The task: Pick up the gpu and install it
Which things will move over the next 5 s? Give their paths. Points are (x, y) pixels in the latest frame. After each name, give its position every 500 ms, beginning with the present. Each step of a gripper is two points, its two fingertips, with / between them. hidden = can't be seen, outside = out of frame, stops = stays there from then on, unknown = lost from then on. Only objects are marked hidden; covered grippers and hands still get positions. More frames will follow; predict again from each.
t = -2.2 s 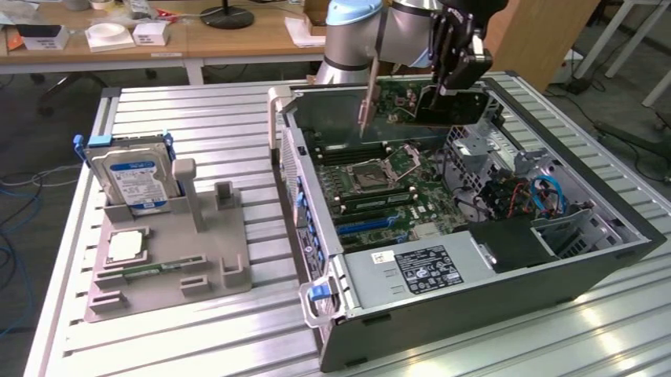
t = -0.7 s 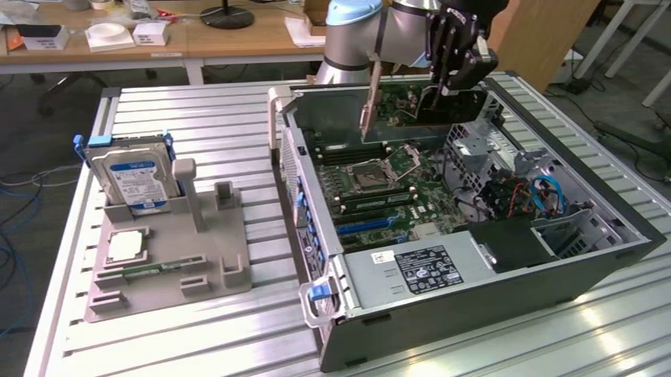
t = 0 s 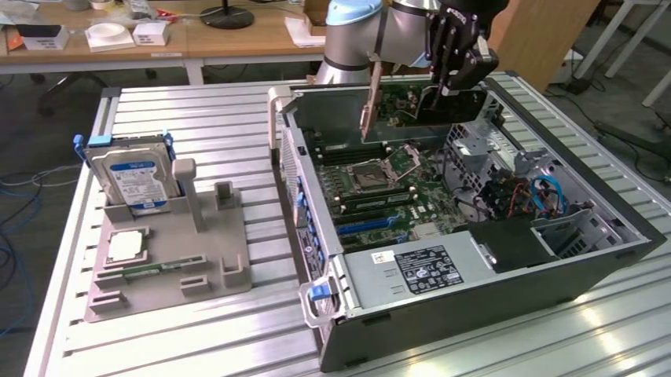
green graphics card: (425, 103) (425, 103) (424, 103) (424, 103) (424, 104) (422, 106) (420, 107) (417, 109) (415, 111) stops
gripper: (433, 103)/(438, 111) (433, 103)/(438, 111) (433, 103)/(438, 111) (432, 104)/(437, 111) (432, 105)/(437, 112) (431, 105)/(437, 113) (428, 106)/(434, 114) (425, 107)/(430, 115) (424, 108)/(430, 116) (424, 110)/(430, 118) (422, 113)/(427, 121)

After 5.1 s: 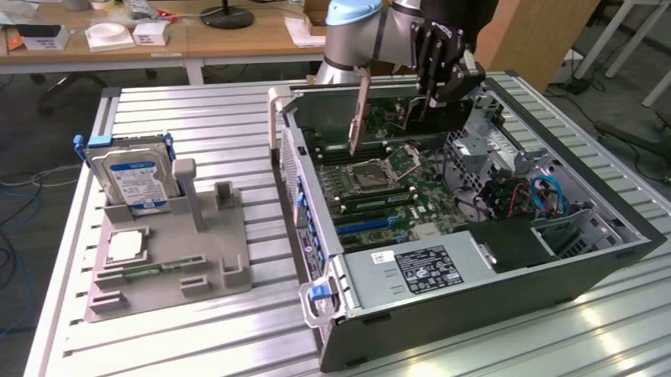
green graphics card: (412, 115) (406, 121) (398, 128) (396, 130) (394, 133) (392, 134) (390, 136) (388, 138) (387, 140) (385, 142) (383, 144)
gripper: (421, 114)/(426, 121) (416, 118)/(421, 126) (409, 122)/(414, 130) (405, 126)/(410, 134) (403, 128)/(408, 136) (402, 130)/(406, 138) (400, 132)/(404, 140) (398, 134)/(403, 142) (396, 136)/(401, 144) (395, 138)/(399, 146) (393, 140)/(397, 148)

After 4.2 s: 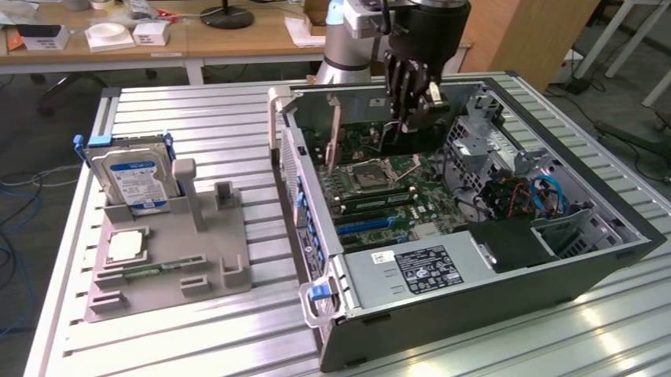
green graphics card: (386, 140) (384, 142) (382, 145) (380, 147) (379, 148) (379, 150) (379, 151) (379, 152) stops
gripper: (396, 137)/(400, 145) (394, 139)/(398, 147) (392, 141)/(397, 149) (391, 144)/(395, 152) (391, 145)/(395, 153) (390, 146)/(394, 154) (390, 147)/(394, 155) (390, 149)/(395, 157) stops

